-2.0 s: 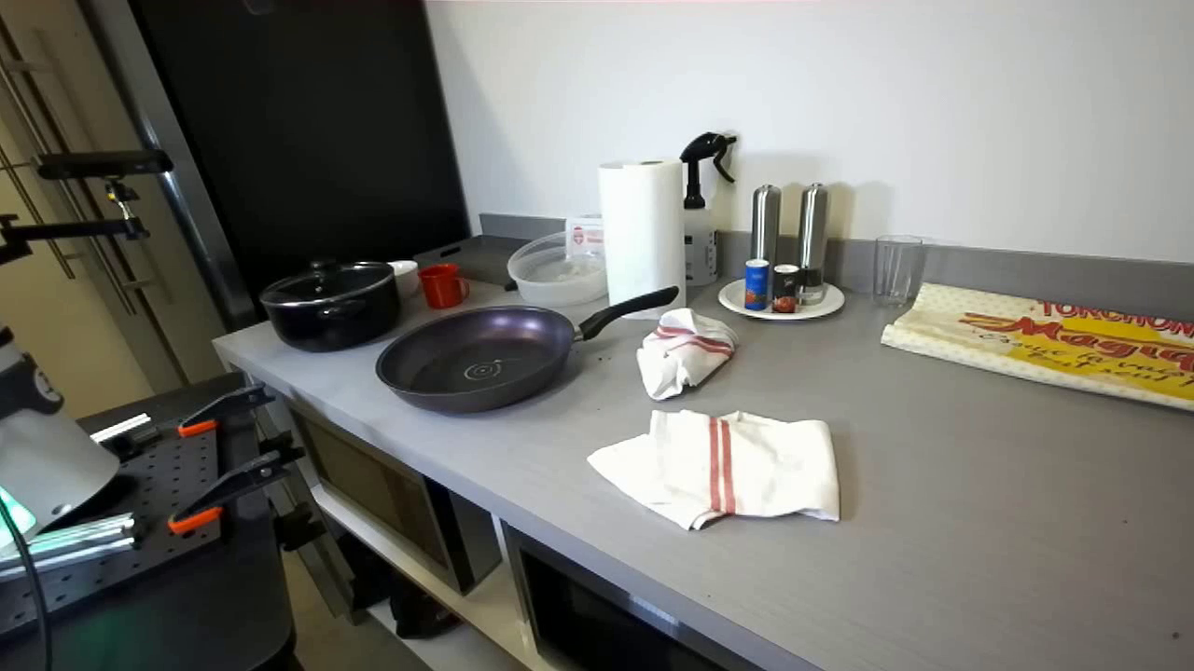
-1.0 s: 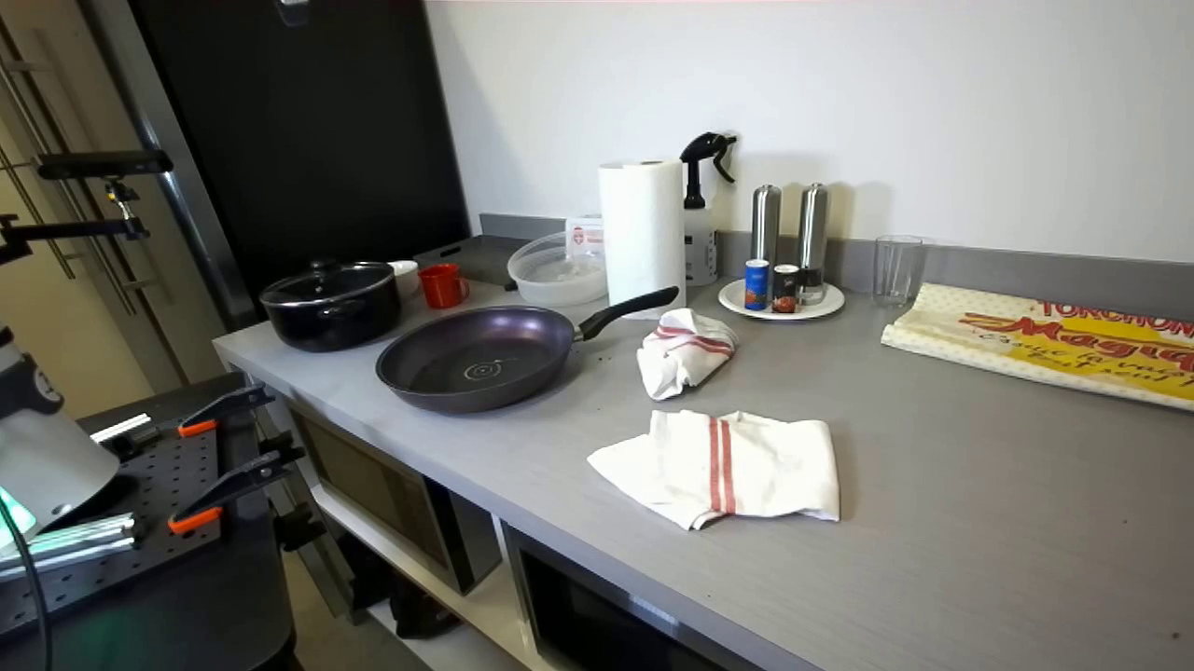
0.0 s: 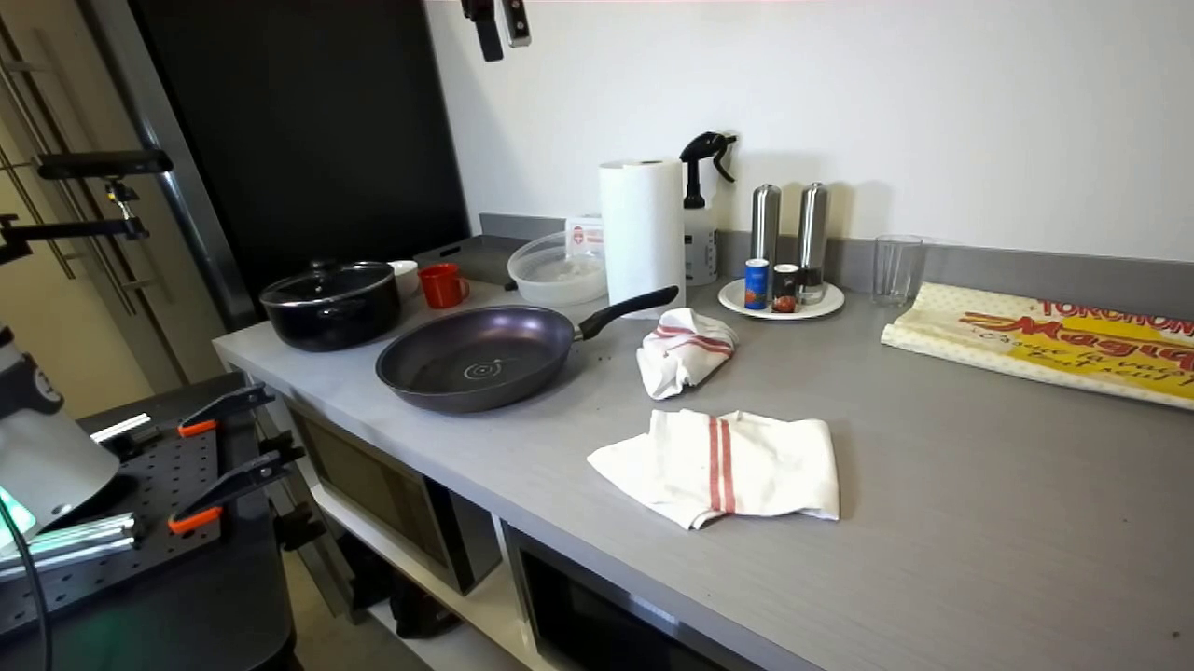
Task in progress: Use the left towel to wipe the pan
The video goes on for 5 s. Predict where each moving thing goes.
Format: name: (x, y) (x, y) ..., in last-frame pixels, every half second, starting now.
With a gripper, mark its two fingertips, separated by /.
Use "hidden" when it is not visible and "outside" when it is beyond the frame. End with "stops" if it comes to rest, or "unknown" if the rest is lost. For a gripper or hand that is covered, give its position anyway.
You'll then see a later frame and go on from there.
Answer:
gripper: (520, 46)/(496, 62) (634, 73)/(590, 88) (699, 143)/(646, 145) (717, 205)/(665, 200) (708, 258)/(659, 247) (700, 301)/(654, 287) (701, 329)/(655, 313) (710, 339)/(664, 325) (710, 344)/(665, 329) (706, 362)/(662, 345) (697, 368)/(668, 356)

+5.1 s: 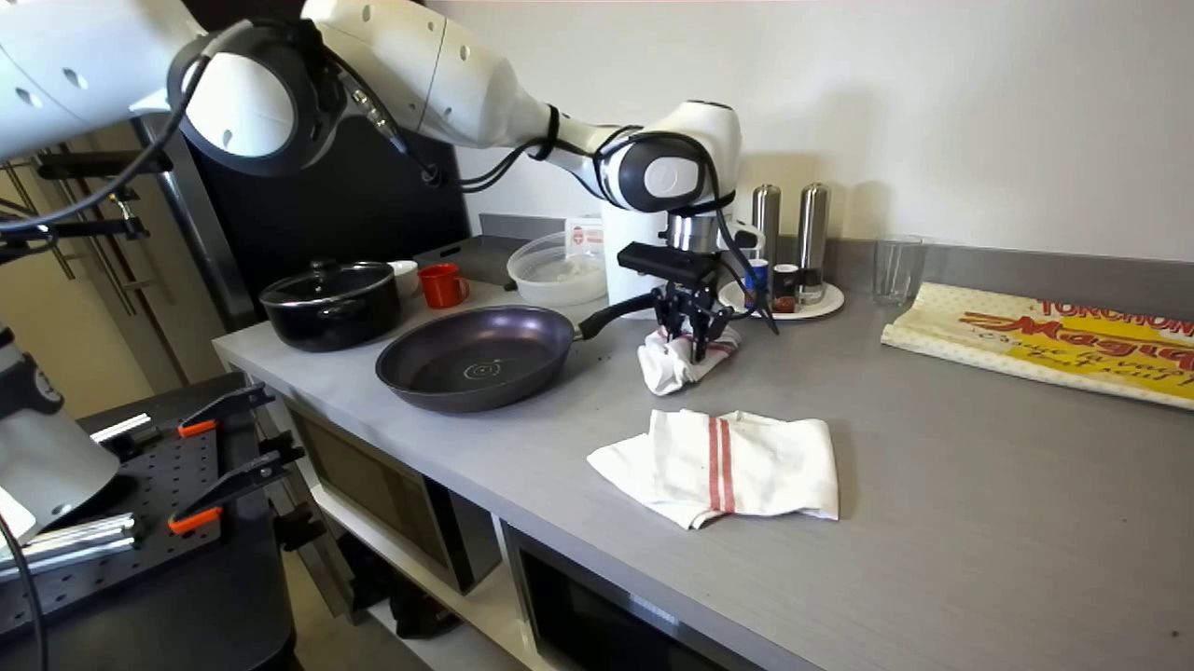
crumpled white towel with red stripes: (685, 356) (703, 336) (720, 316) (723, 276) (715, 223) (702, 182) (668, 187) (635, 199) (609, 232) (583, 266) (551, 297)
gripper: (696, 364)/(674, 356) (695, 353)/(689, 350) (714, 332)/(707, 330) (738, 264)/(731, 263) (740, 192)/(733, 192) (699, 175)/(693, 175) (653, 186)/(646, 187) (640, 182)/(634, 183) (620, 218)/(614, 218) (594, 258)/(588, 258) (554, 287)/(548, 287)

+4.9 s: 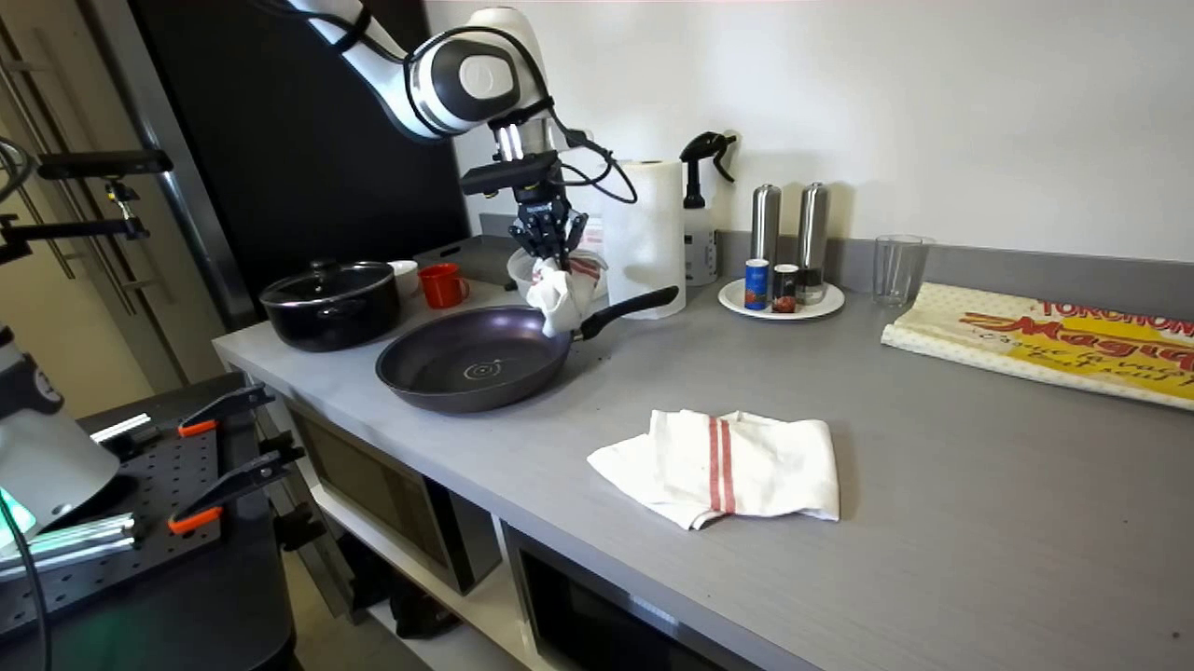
crumpled white towel with red stripes: (563, 291) (527, 313) (493, 335) (494, 348) (496, 350) (495, 352) (485, 352) (457, 352) (438, 357) (427, 366) (436, 371)
gripper: (566, 281)/(559, 282) (525, 303)/(518, 304) (497, 324)/(490, 325) (502, 345)/(495, 345) (507, 352)/(501, 352) (506, 354)/(499, 355) (496, 355)/(490, 356) (468, 356)/(462, 358) (447, 363)/(441, 365) (438, 376)/(431, 378) (445, 387)/(438, 388)

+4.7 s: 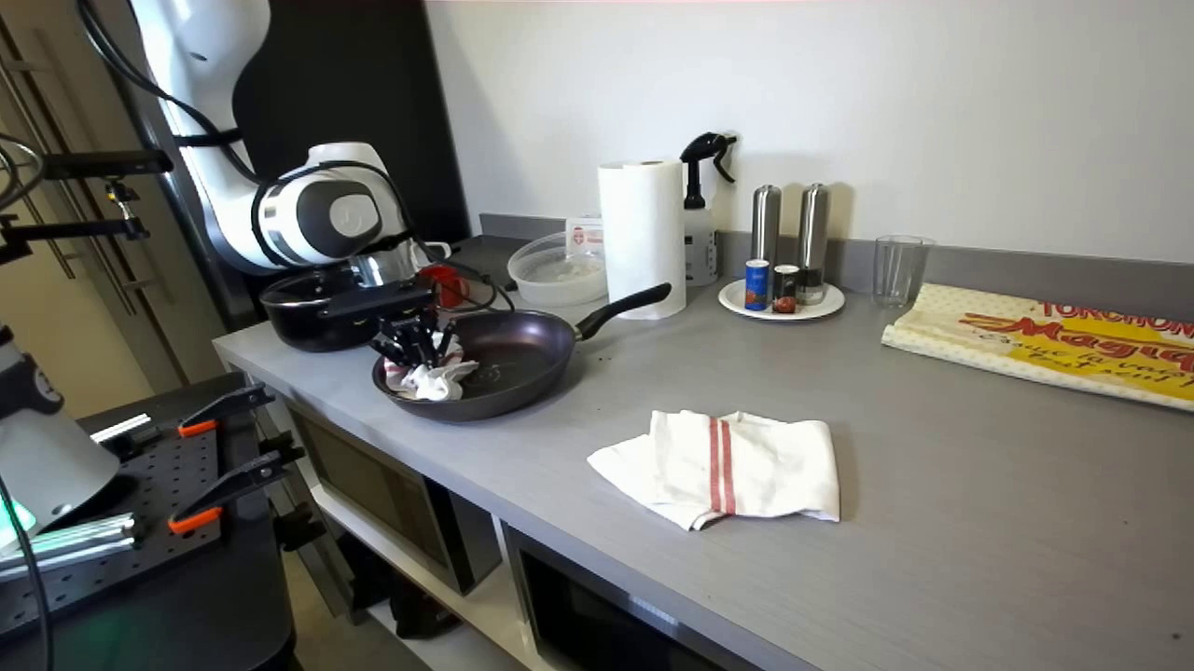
crumpled white towel with red stripes: (425, 369) (441, 373) (468, 372) (497, 369) (531, 365) (561, 357) (580, 350) (586, 341) (561, 335) (516, 330) (474, 335)
dark frying pan: (483, 360) (494, 361) (510, 360) (523, 360) (526, 360) (529, 359) (534, 356) (545, 352) (545, 350) (540, 350) (502, 354)
gripper: (438, 381)/(431, 383) (451, 388)/(444, 389) (480, 388)/(473, 390) (497, 388)/(491, 388) (525, 387)/(520, 386) (564, 378)/(558, 377) (589, 362)/(583, 362) (599, 352)/(593, 352) (571, 340)/(565, 341) (518, 336)/(512, 337) (474, 341)/(467, 342)

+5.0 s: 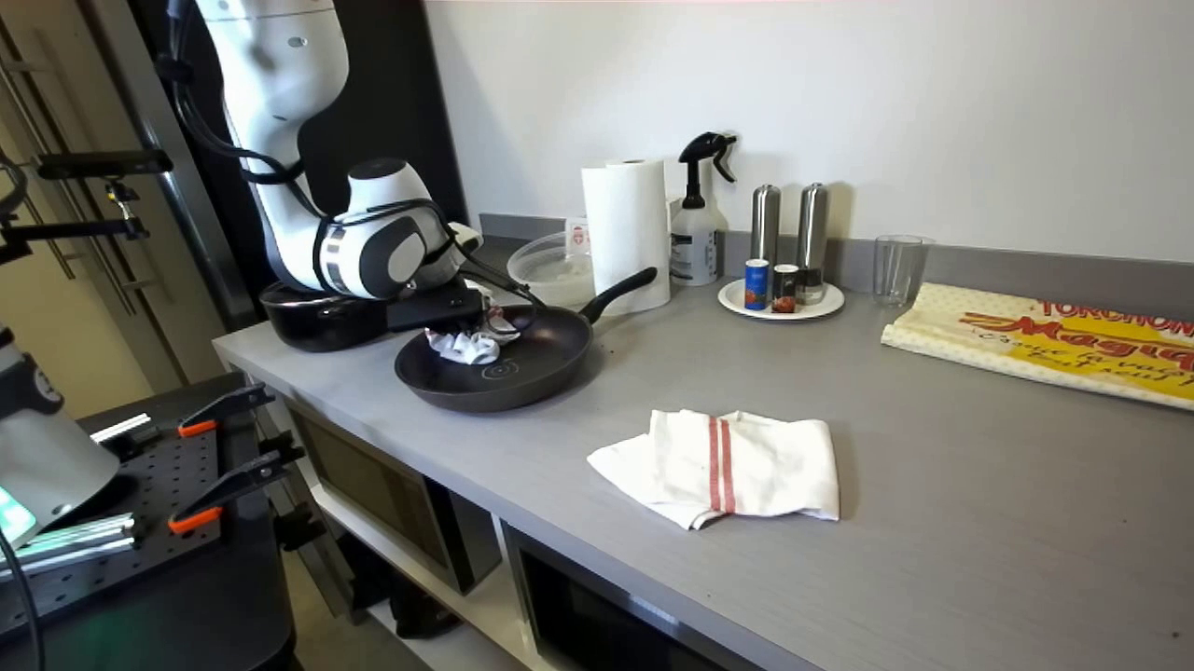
crumpled white towel with red stripes: (474, 335) (469, 342) (510, 349) (531, 352) (505, 346) (476, 346) (467, 350) (475, 361) (487, 362) (520, 351) (539, 349)
gripper: (474, 341)/(467, 342) (470, 347)/(464, 348) (523, 363)/(517, 363) (549, 373)/(543, 374) (521, 356)/(515, 357) (481, 350)/(475, 352) (475, 355)/(469, 356) (486, 375)/(480, 376) (494, 376)/(487, 377) (528, 347)/(521, 347) (543, 339)/(536, 340)

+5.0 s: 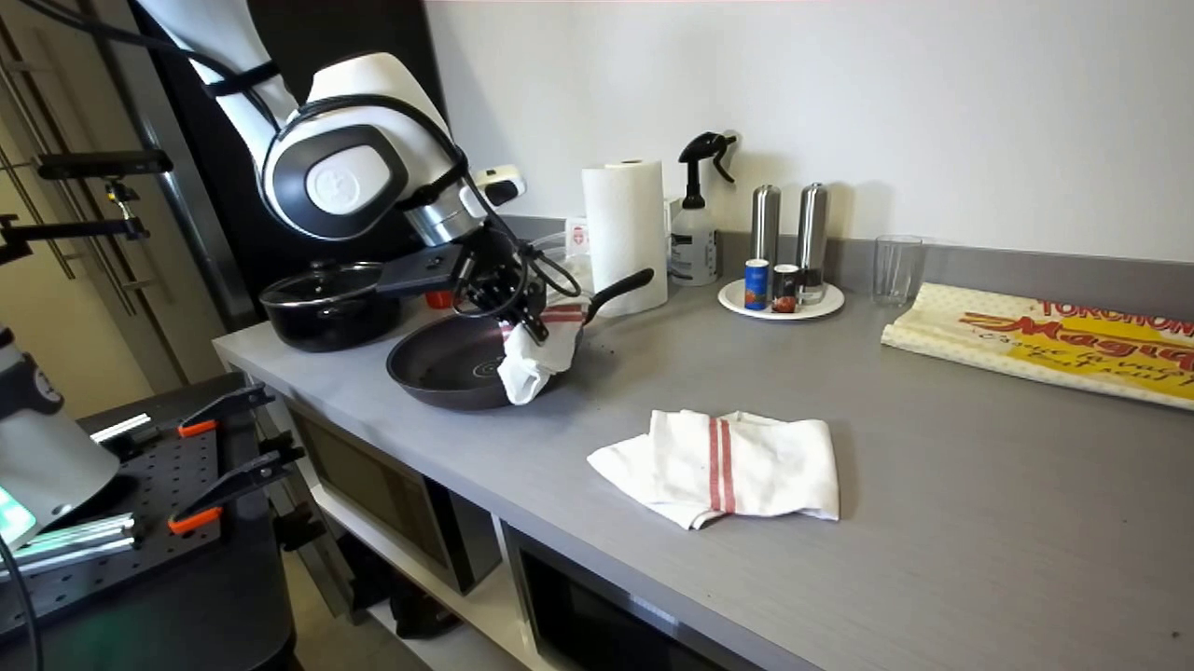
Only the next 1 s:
crumpled white towel with red stripes: (539, 349) (559, 366) (575, 384)
gripper: (543, 339)/(536, 340) (557, 363)/(551, 362) (570, 385)/(564, 382)

